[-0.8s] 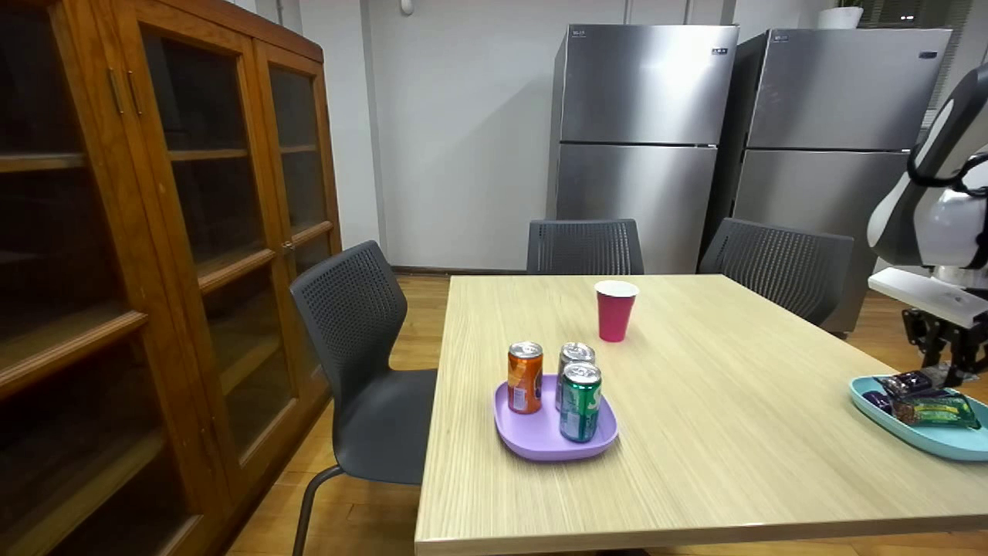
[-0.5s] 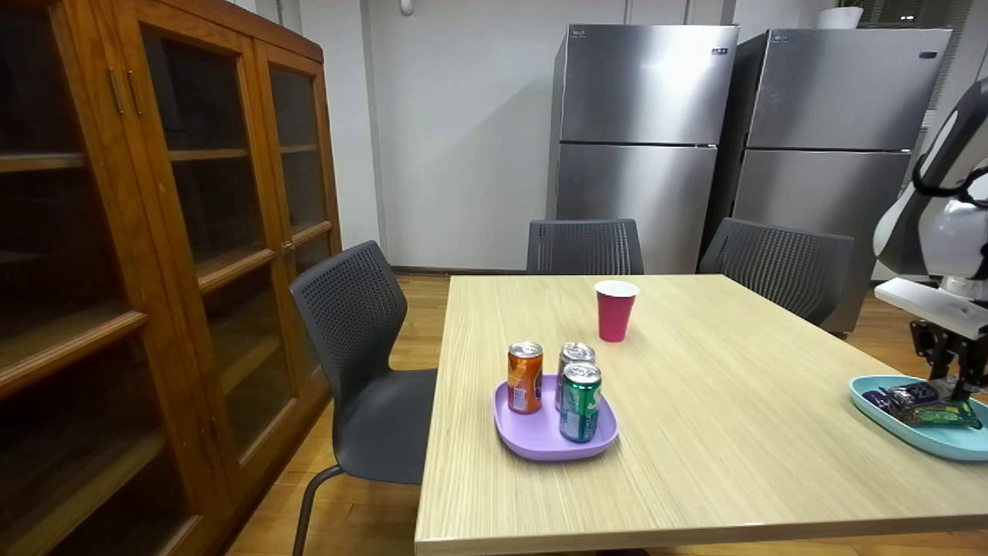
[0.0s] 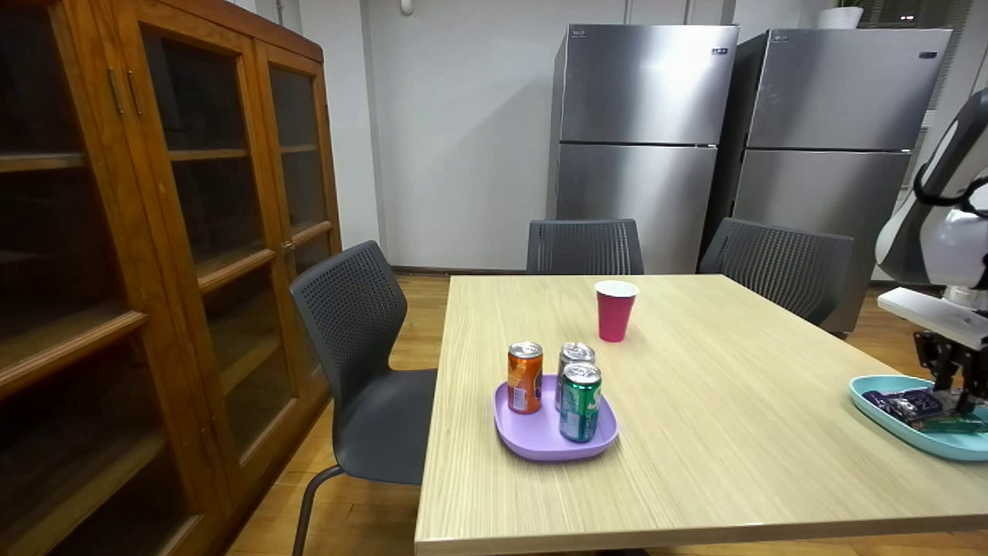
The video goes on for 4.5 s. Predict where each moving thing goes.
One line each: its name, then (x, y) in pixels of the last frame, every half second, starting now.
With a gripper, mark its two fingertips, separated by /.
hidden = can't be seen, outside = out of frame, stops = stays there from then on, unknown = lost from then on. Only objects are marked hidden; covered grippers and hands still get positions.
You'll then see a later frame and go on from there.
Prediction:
gripper: (965, 411)/(943, 399) (966, 414)/(941, 400) (981, 415)/(922, 384) (936, 396)/(877, 366) (880, 378)/(820, 355) (831, 371)/(770, 358) (777, 372)/(719, 365) (745, 377)/(689, 371) (735, 377)/(679, 373) (736, 377)/(680, 373)

